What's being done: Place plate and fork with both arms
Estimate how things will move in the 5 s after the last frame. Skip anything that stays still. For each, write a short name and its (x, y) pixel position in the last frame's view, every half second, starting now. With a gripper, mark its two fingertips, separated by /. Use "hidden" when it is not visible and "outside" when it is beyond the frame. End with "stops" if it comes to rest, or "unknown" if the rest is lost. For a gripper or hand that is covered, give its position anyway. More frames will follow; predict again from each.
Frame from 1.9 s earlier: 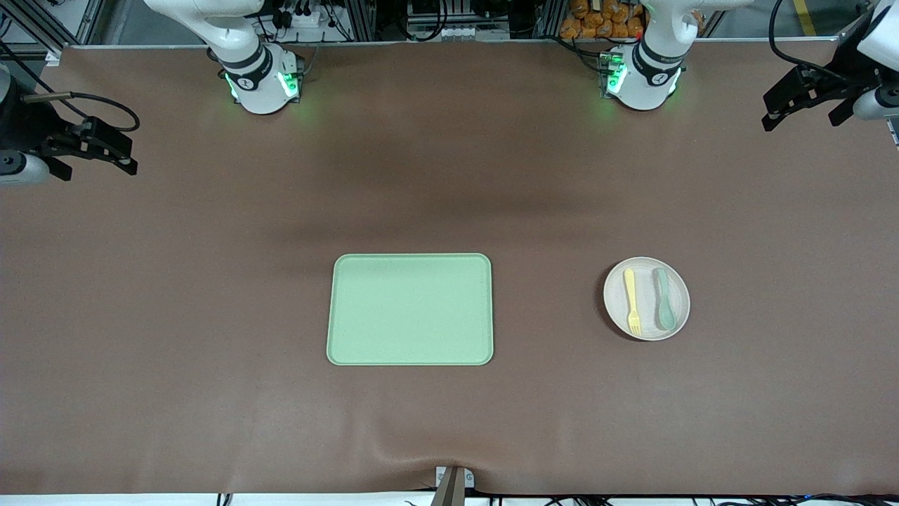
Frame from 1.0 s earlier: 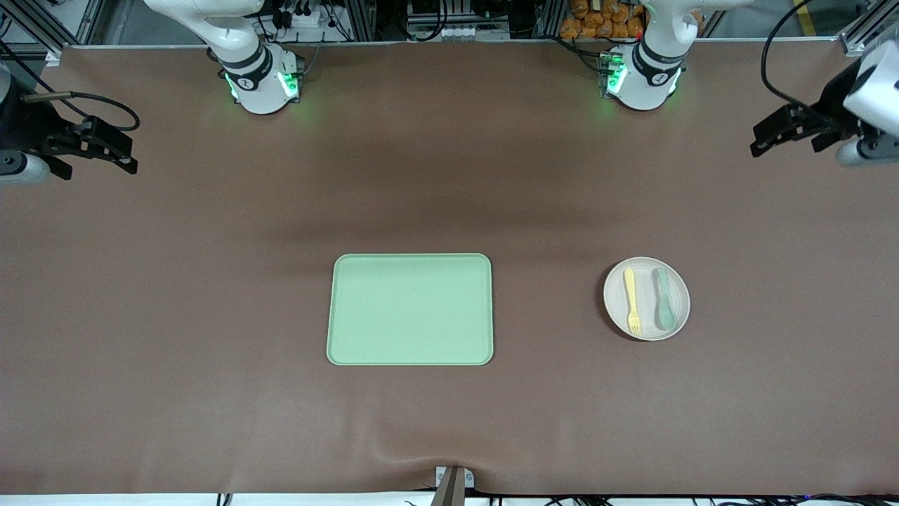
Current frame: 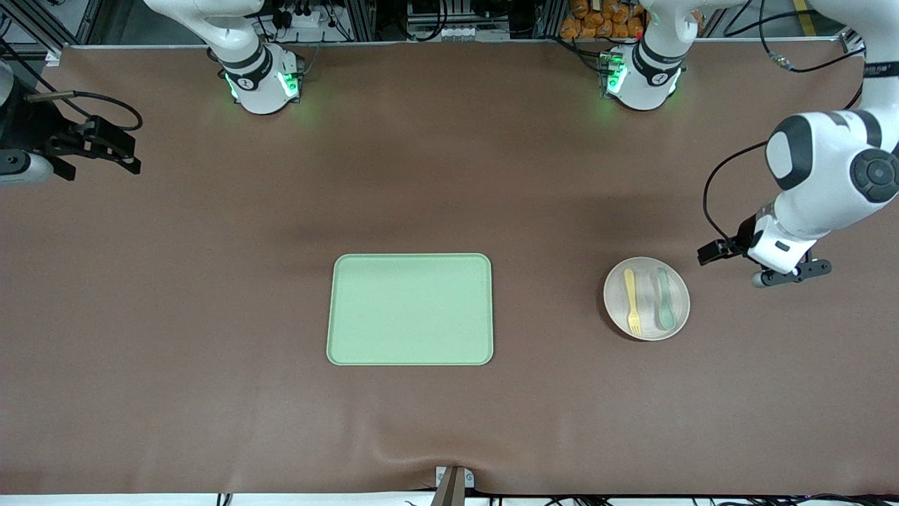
round beige plate: (646, 298) (646, 298) (646, 298) (646, 298) (646, 298) (646, 298) (650, 312) (626, 318) (582, 316) (529, 320) (474, 326)
yellow fork: (632, 302) (632, 302) (632, 302) (632, 302) (632, 302) (632, 302) (645, 318) (624, 323) (581, 321) (527, 325) (472, 332)
pale green spoon: (664, 299) (664, 299) (664, 299) (664, 299) (664, 299) (664, 299) (668, 308) (646, 314) (605, 314) (551, 319) (496, 326)
robot's left gripper: (702, 261)/(740, 253) (690, 281)/(718, 270) (682, 289)/(705, 277) (679, 289)/(699, 278) (677, 291)/(693, 282) (681, 293)/(686, 290) (680, 296)/(681, 295) (658, 300)/(660, 300) (623, 303)/(624, 303) (570, 304)/(572, 304) (514, 316)/(516, 315)

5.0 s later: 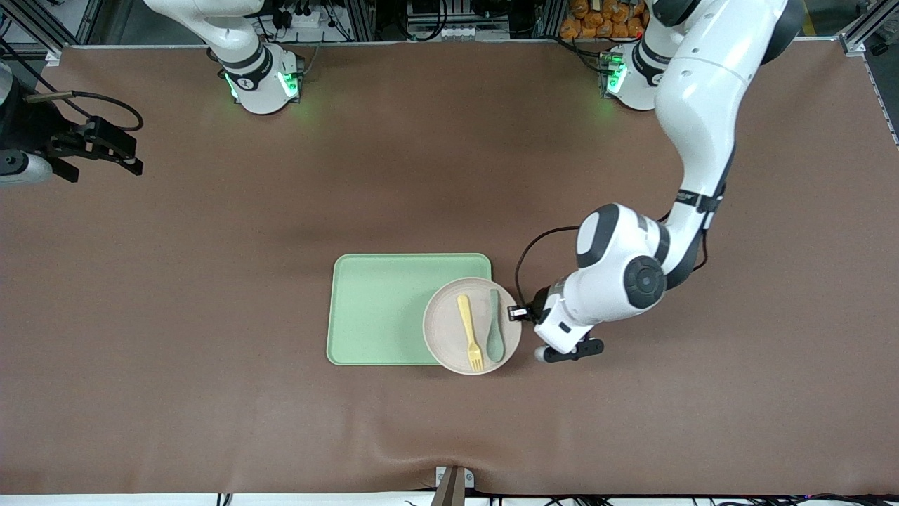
round beige plate: (472, 326) (462, 319) (452, 312) (443, 305) (440, 303) stops
yellow fork: (471, 332) (461, 325) (451, 319) (441, 312) (438, 310) stops
pale green spoon: (494, 326) (484, 321) (473, 317) (462, 312) (459, 310) stops
robot's left gripper: (513, 316)/(515, 316) (478, 315)/(480, 315) (481, 315)/(482, 315) (482, 310)/(483, 311) (475, 305)/(476, 305) (461, 311)/(486, 316) (530, 308)/(577, 310) (710, 261)/(760, 251) (804, 216)/(862, 208) (787, 221)/(843, 214) (791, 216)/(848, 209)
robot's right gripper: (80, 176)/(139, 170) (79, 176)/(138, 170) (78, 177)/(137, 170) (78, 177)/(137, 170) (78, 179)/(137, 173) (85, 188)/(142, 183) (113, 207)/(166, 199) (191, 258)/(243, 249) (294, 292)/(342, 289) (356, 313)/(401, 312) (379, 320)/(417, 318)

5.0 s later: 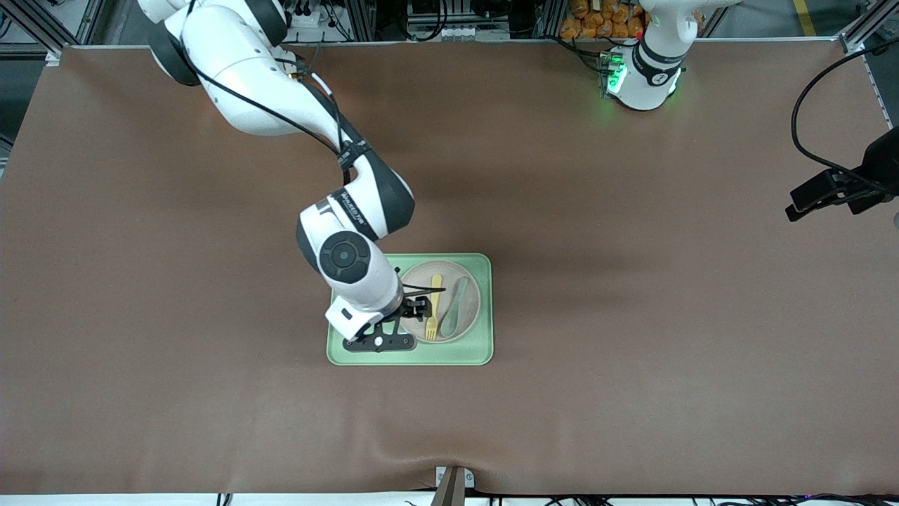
yellow fork: (434, 306) (434, 306) (434, 306) (434, 306) (434, 306) (434, 306) (433, 306) (430, 305) (425, 307) (400, 313) (369, 316)
robot's left gripper: (791, 216)/(848, 209) (780, 206)/(838, 201) (748, 196)/(806, 195) (752, 184)/(811, 184) (759, 183)/(820, 181) (770, 183)/(830, 179) stops
robot's right gripper: (380, 319)/(418, 318) (397, 312)/(428, 311) (412, 310)/(442, 309) (410, 308)/(437, 307) (410, 306)/(435, 305) (410, 307)/(436, 306) (415, 304)/(438, 303) (419, 303)/(432, 302) (422, 304)/(429, 304) (404, 313)/(411, 313) (365, 318)/(372, 318)

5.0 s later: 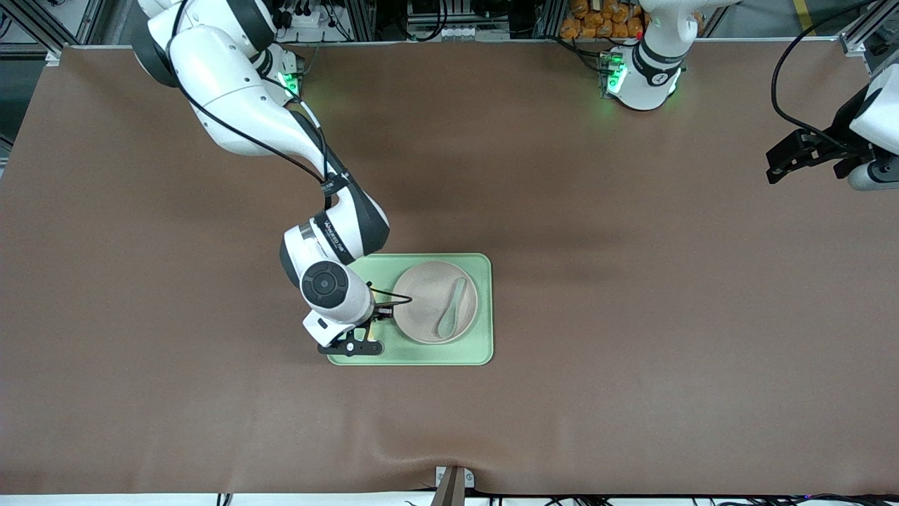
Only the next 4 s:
robot's left gripper: (772, 179)/(833, 174) (775, 180)/(835, 174) (772, 182)/(832, 176) (776, 174)/(838, 168) (772, 165)/(833, 159) (762, 164)/(820, 158) (752, 164)/(810, 158) (743, 164)/(801, 159) (740, 172)/(798, 167)
robot's right gripper: (365, 318)/(372, 318) (362, 312)/(370, 311) (342, 314)/(376, 314) (285, 327)/(327, 332) (206, 300)/(255, 306) (151, 206)/(209, 212) (121, 190)/(178, 192) (100, 180)/(157, 182) (85, 187)/(145, 182)

